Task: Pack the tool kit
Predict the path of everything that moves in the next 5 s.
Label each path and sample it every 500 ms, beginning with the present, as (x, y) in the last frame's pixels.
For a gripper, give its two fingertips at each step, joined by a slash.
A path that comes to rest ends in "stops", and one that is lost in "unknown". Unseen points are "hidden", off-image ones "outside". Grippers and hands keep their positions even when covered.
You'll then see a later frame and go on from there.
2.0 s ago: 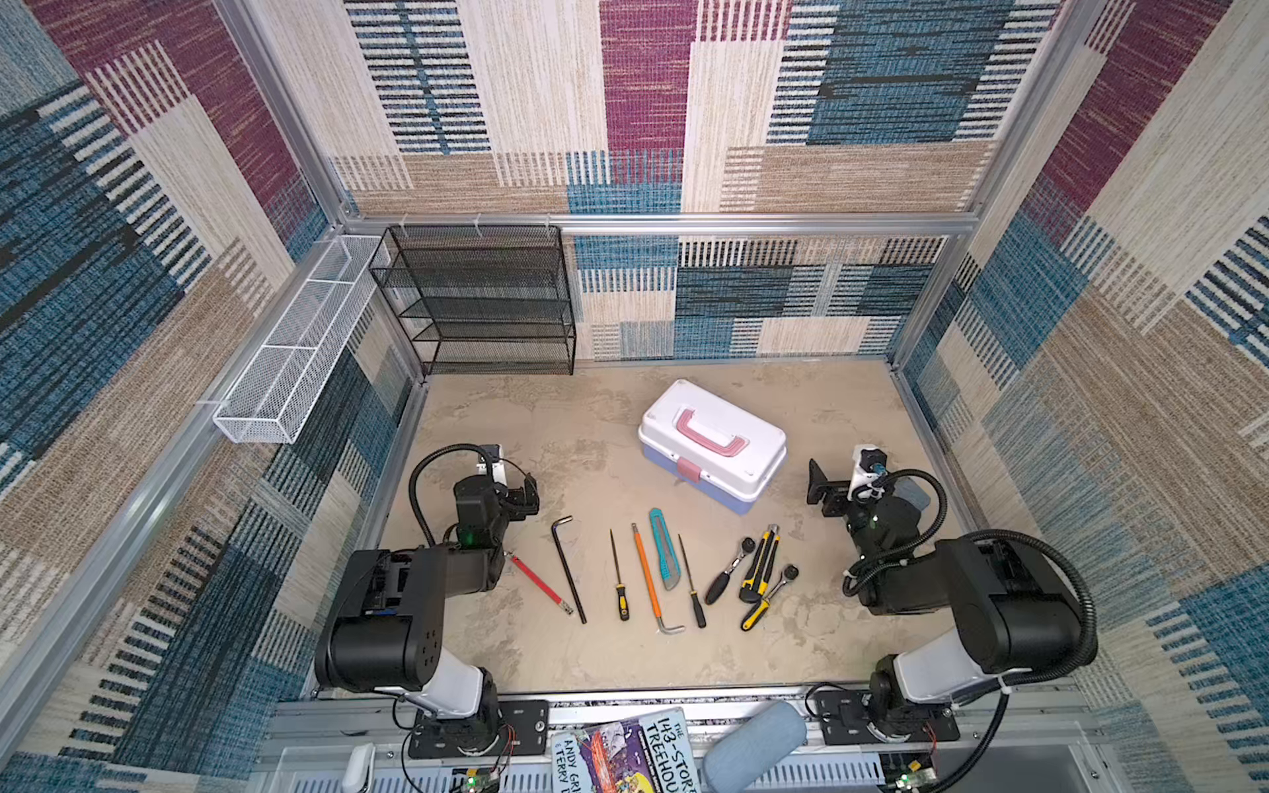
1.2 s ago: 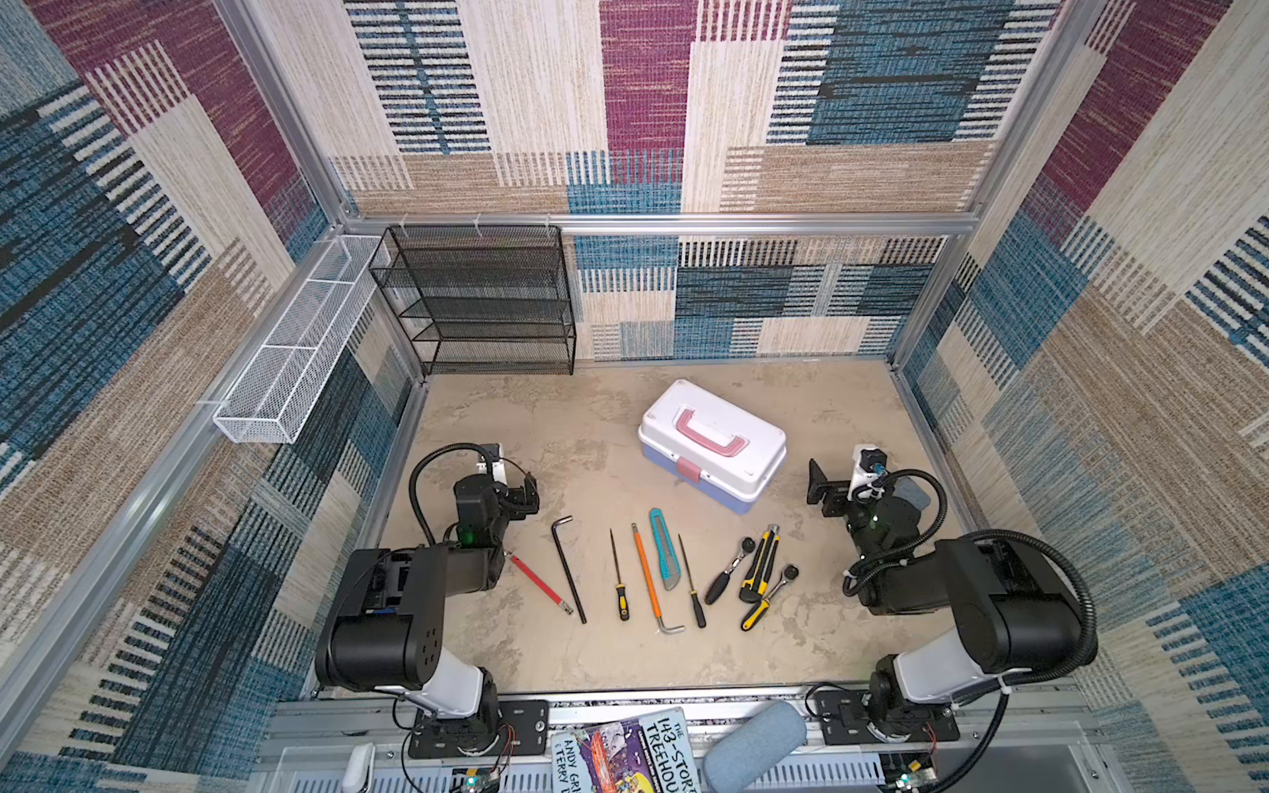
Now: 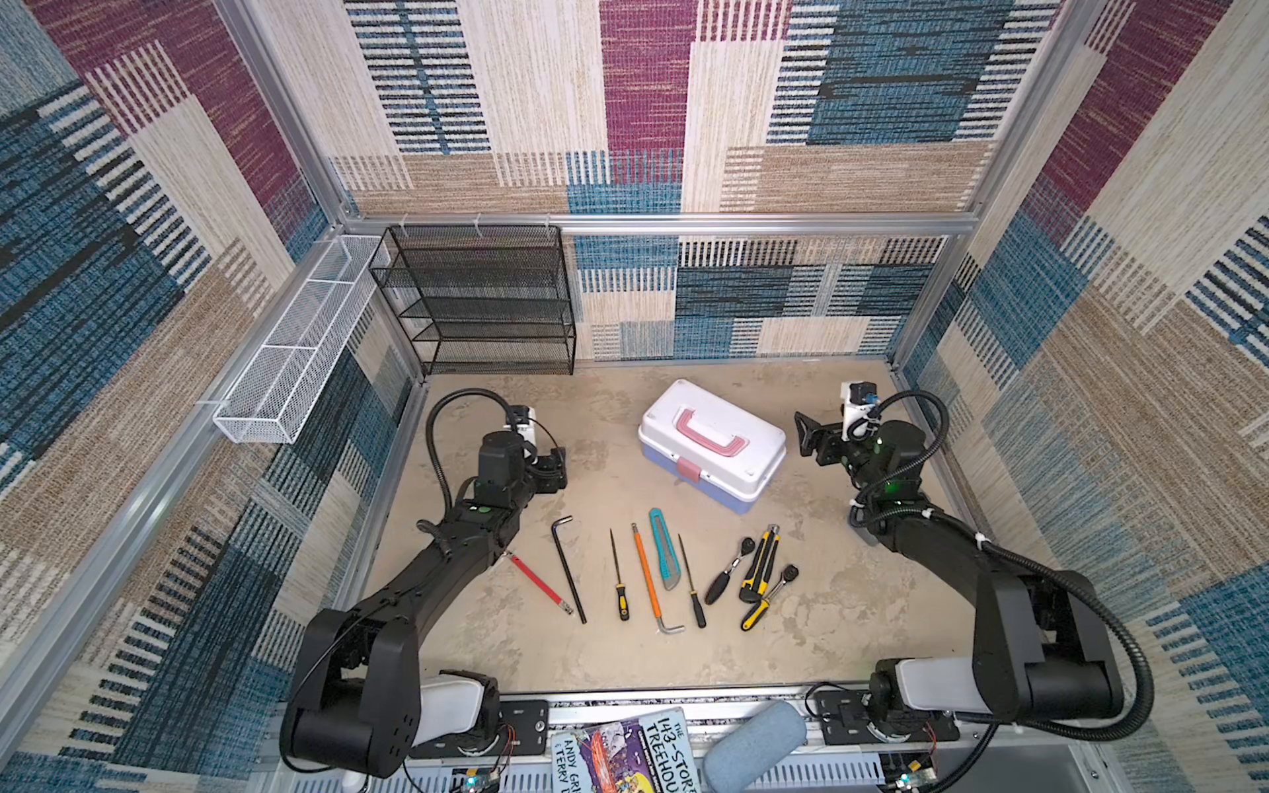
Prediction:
robot's left gripper: (528, 452)/(566, 452) (613, 465)/(643, 470) (653, 459)/(664, 460) (666, 448)/(676, 448) (670, 437)/(685, 436) (663, 462)/(679, 460) (664, 460)/(681, 457) (663, 460)/(680, 456) (676, 448)/(691, 441) (682, 450)/(698, 439) (685, 449)/(700, 433)
robot's right gripper: (795, 415)/(838, 407) (727, 407)/(760, 384) (714, 416)/(744, 392) (712, 429)/(739, 408) (722, 423)/(753, 413) (717, 418)/(749, 410) (715, 420)/(745, 410) (711, 419)/(739, 409) (723, 415)/(746, 412) (730, 416)/(751, 418) (733, 416)/(752, 421)

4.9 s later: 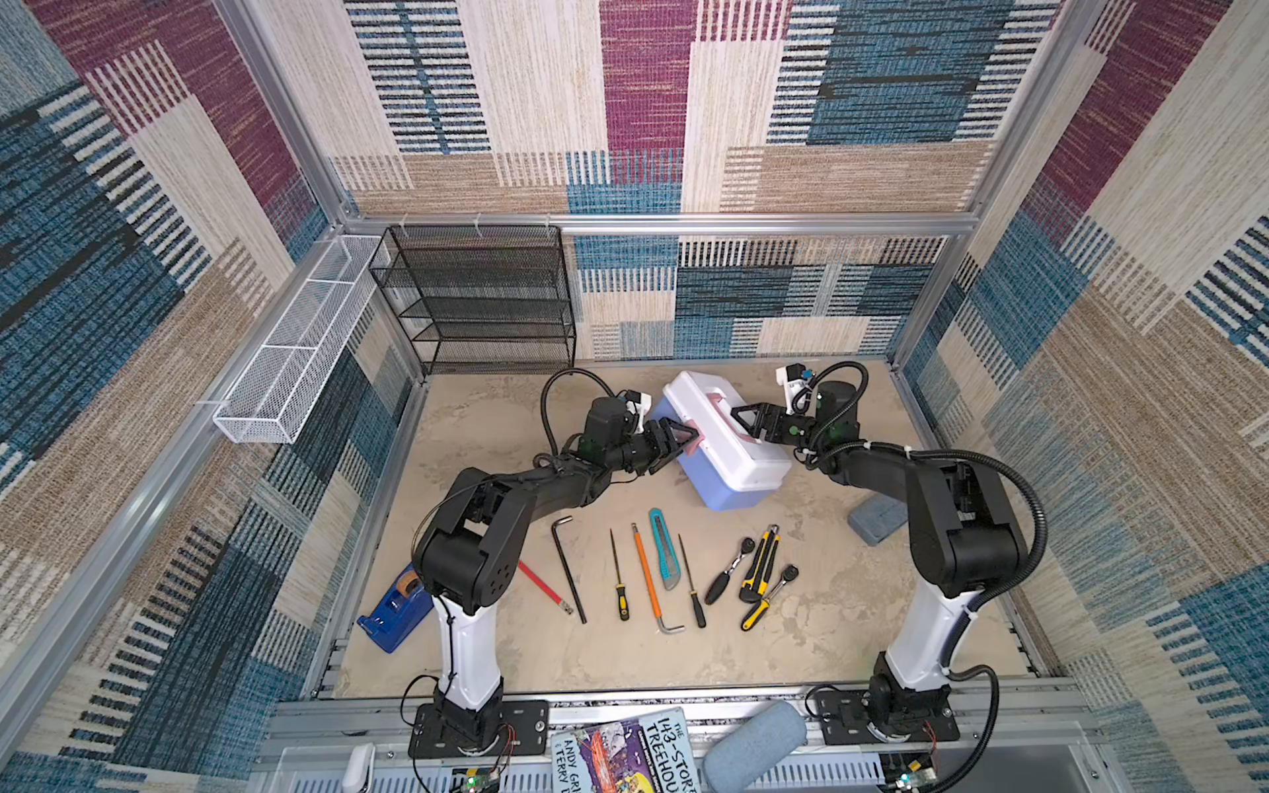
robot's left gripper: (683, 450)/(699, 435) (694, 440)/(706, 422) (696, 433)/(704, 414) (695, 433)/(701, 414) (692, 433)/(697, 415) (690, 431)/(695, 414) (666, 432)/(673, 413) (658, 431)/(670, 413) (652, 442)/(670, 426) (662, 430)/(681, 416) (687, 421)/(700, 407)
robot's right gripper: (731, 416)/(751, 420) (740, 415)/(760, 422) (743, 414)/(764, 423) (741, 416)/(762, 424) (739, 419)/(758, 427) (735, 423)/(754, 431) (739, 423)/(757, 432) (765, 402)/(792, 410) (745, 401)/(776, 402) (731, 404)/(757, 410) (726, 405)/(746, 417)

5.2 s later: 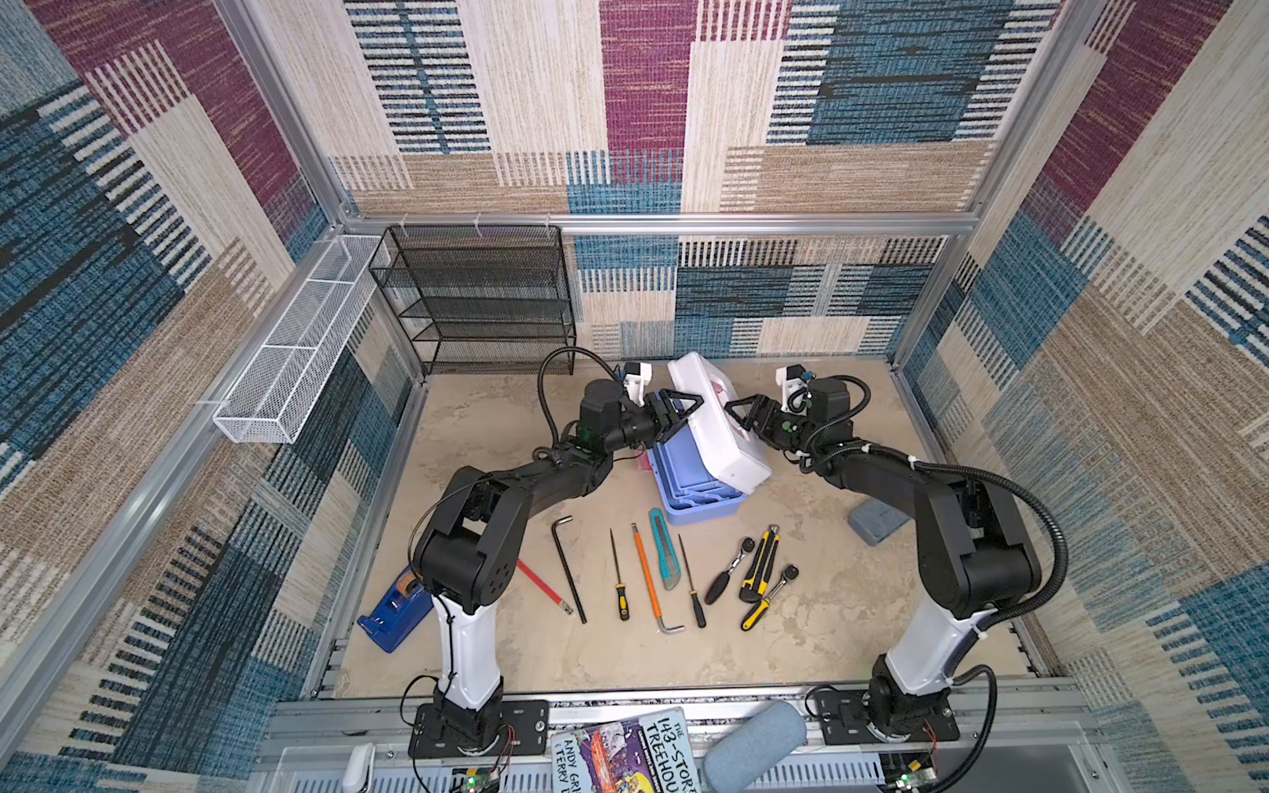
white and blue toolbox: (708, 438) (698, 444) (688, 448) (688, 440) (692, 434) (688, 436) (682, 434) (690, 440) stops
robot's left gripper: (693, 413)/(703, 400) (703, 404)/(707, 397) (706, 399)/(708, 396) (713, 391)/(716, 388) (722, 388)/(725, 384) (720, 386)/(724, 382) (714, 392)/(726, 382) (707, 394)/(732, 375) (680, 410)/(706, 393) (670, 432)/(696, 418) (661, 432)/(689, 418)
robot's right gripper: (727, 406)/(745, 419) (722, 409)/(739, 425) (726, 406)/(752, 422) (751, 415)/(787, 429) (782, 431)/(821, 446) (784, 438)/(825, 452) (785, 442)/(826, 456) stops

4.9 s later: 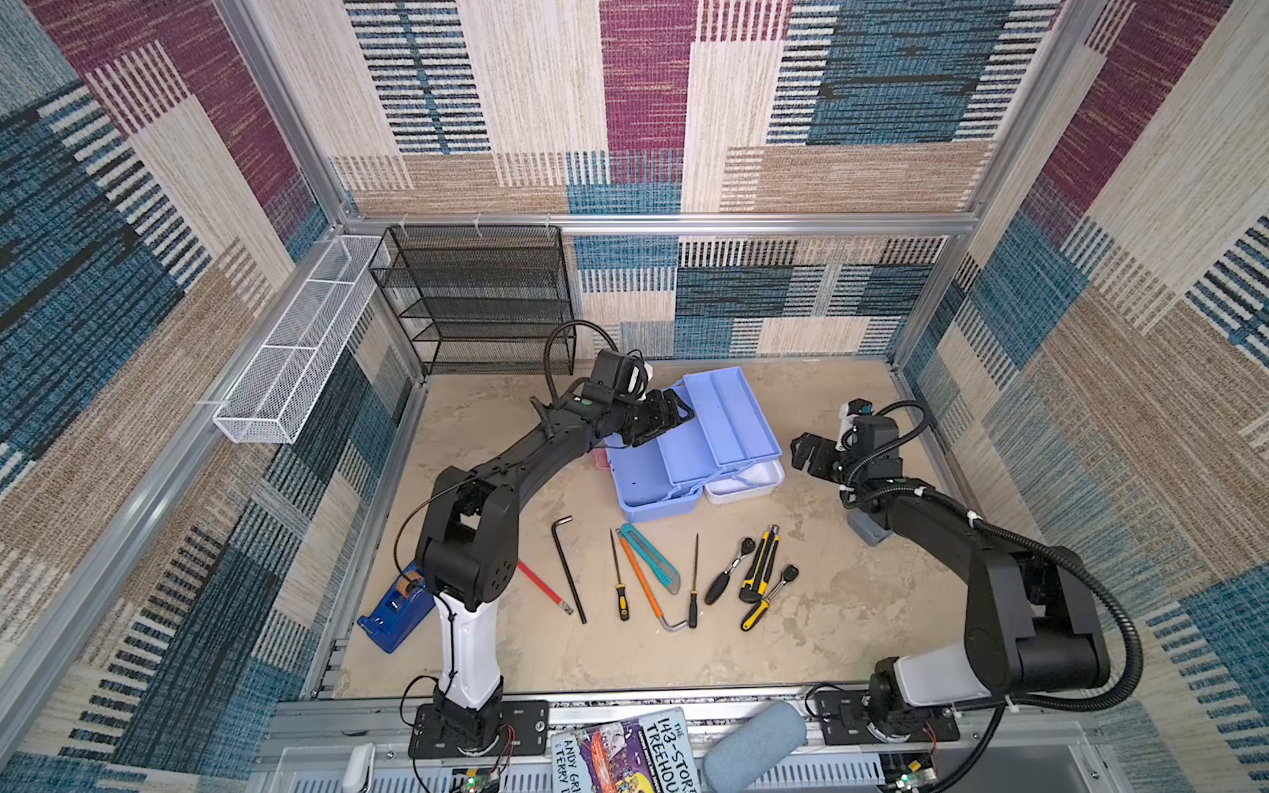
yellow-handled ratchet wrench: (769, 599) (769, 599) (769, 599) (769, 599) (769, 599) (769, 599) (768, 594) (784, 571) (786, 561) (785, 549) (787, 550)
robot's left gripper: (666, 429)/(693, 415) (658, 447)/(686, 434) (681, 440)/(708, 428) (676, 432)/(706, 421) (663, 450)/(696, 443) (653, 460)/(684, 453) (647, 462)/(675, 453) (638, 460)/(667, 451) (635, 458)/(663, 449) (631, 457)/(659, 448) (623, 457)/(653, 449)
robot's right gripper: (793, 443)/(836, 456) (795, 449)/(838, 462) (798, 459)/(841, 475) (791, 508)/(822, 527) (775, 551)/(801, 571) (769, 585)/(789, 599) (771, 582)/(785, 591) (786, 557)/(793, 561) (789, 539)/(803, 544) (780, 539)/(788, 542) (782, 534)/(787, 536)

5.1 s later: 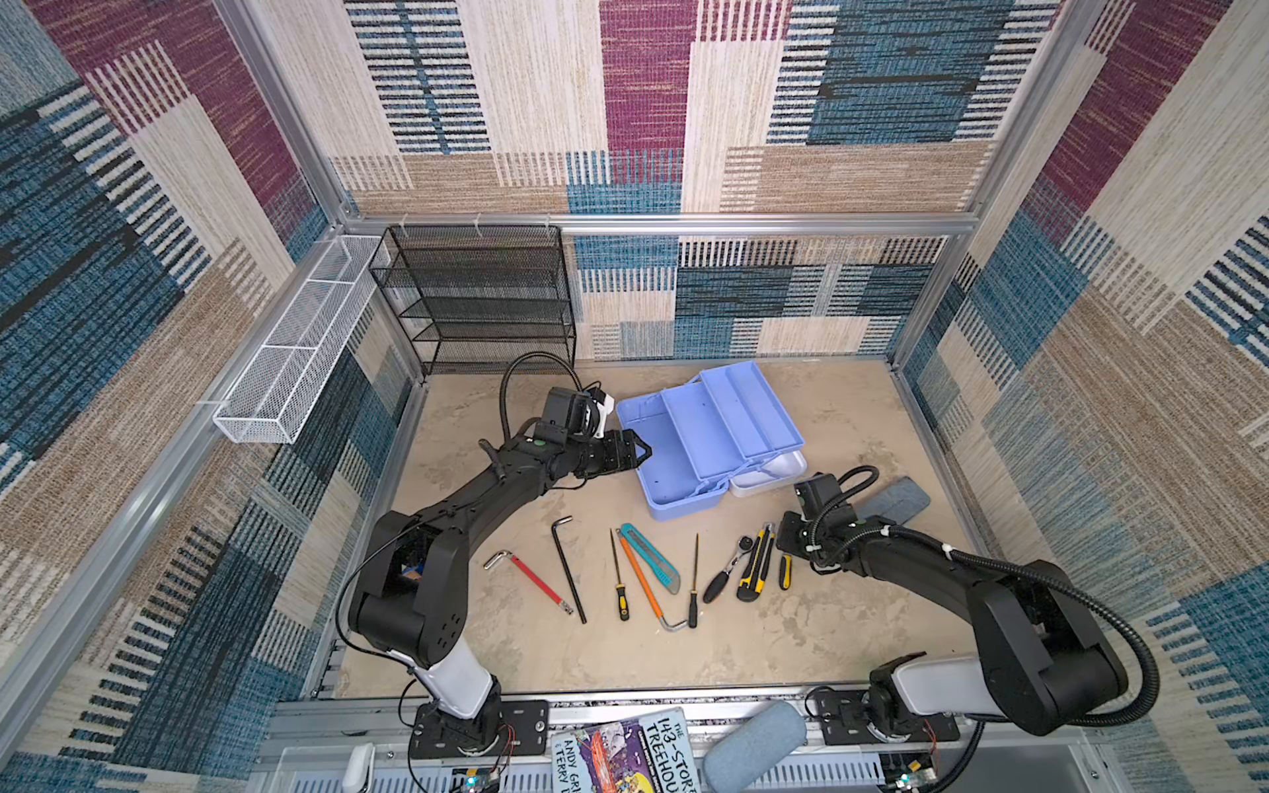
yellow-handled ratchet wrench: (789, 553) (817, 525) (817, 467) (791, 435) (749, 420) (735, 417) stops
robot's left gripper: (621, 460)/(651, 452) (628, 470)/(661, 469) (640, 482)/(674, 488) (655, 501)/(690, 512) (659, 506)/(695, 518) (672, 513)/(708, 527) (672, 519)/(707, 534) (691, 541)/(722, 560) (716, 551)/(741, 570) stops
robot's right gripper: (786, 536)/(791, 538) (813, 508)/(818, 511) (821, 447)/(826, 448) (778, 395)/(782, 395) (733, 398)/(738, 398) (725, 403)/(729, 404) (722, 399)/(734, 400) (736, 396)/(764, 396) (768, 409)/(810, 414) (790, 421)/(836, 427) (797, 427)/(843, 433)

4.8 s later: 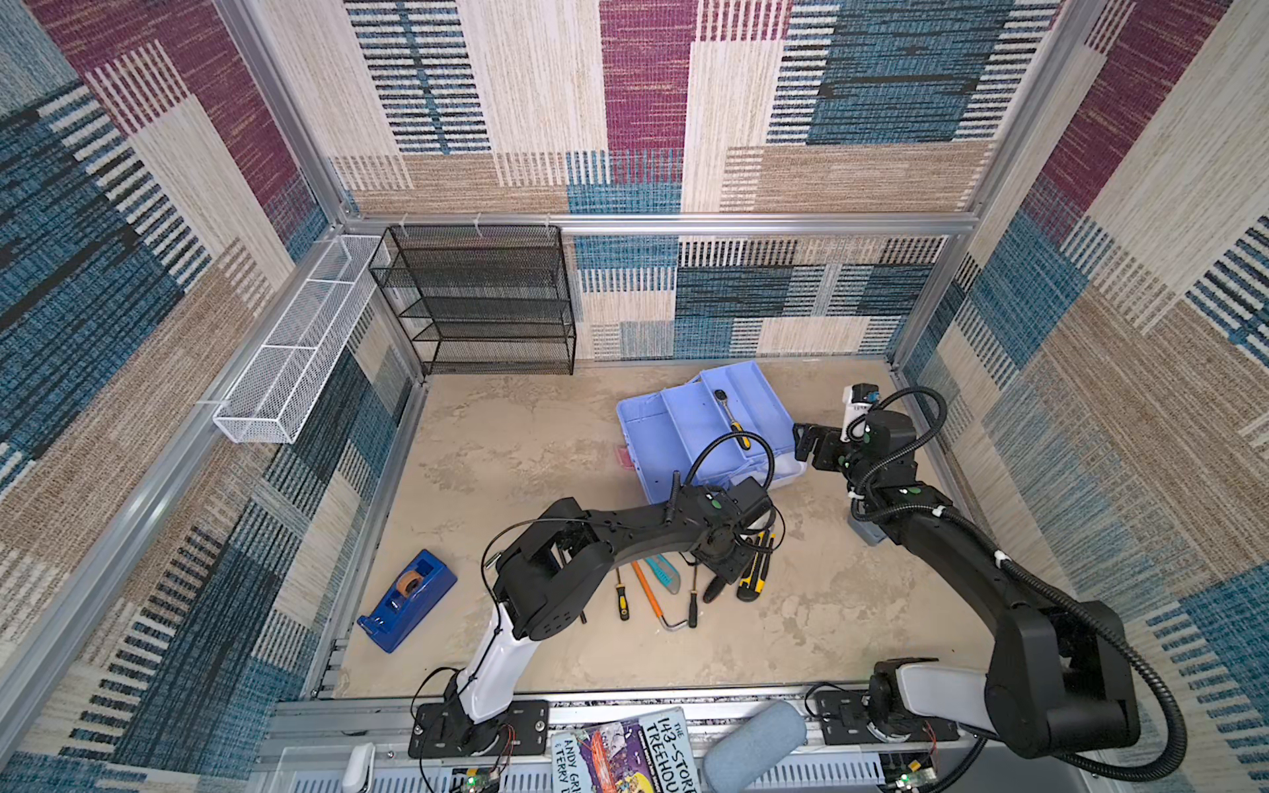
black-handled ratchet wrench: (728, 569) (728, 569) (725, 566) (725, 532) (727, 482) (733, 459) (740, 443) (742, 444) (742, 442) (750, 421) (756, 400)
robot's left gripper: (719, 558)/(738, 573) (728, 559)/(738, 566) (730, 559)/(734, 563) (729, 528)/(734, 531) (730, 469)/(735, 470) (741, 437)/(746, 437) (741, 428)/(746, 428) (746, 430)/(751, 430) (740, 432)/(747, 432) (718, 427)/(756, 431) (676, 439)/(715, 441)
robot's right gripper: (796, 426)/(842, 432) (799, 427)/(846, 432) (798, 432)/(844, 439) (789, 446)/(831, 449) (777, 457)/(808, 457) (748, 472)/(774, 465) (733, 471)/(754, 467) (732, 464)/(742, 462) (731, 462)/(735, 462) (738, 443)/(743, 442) (748, 416)/(755, 415)

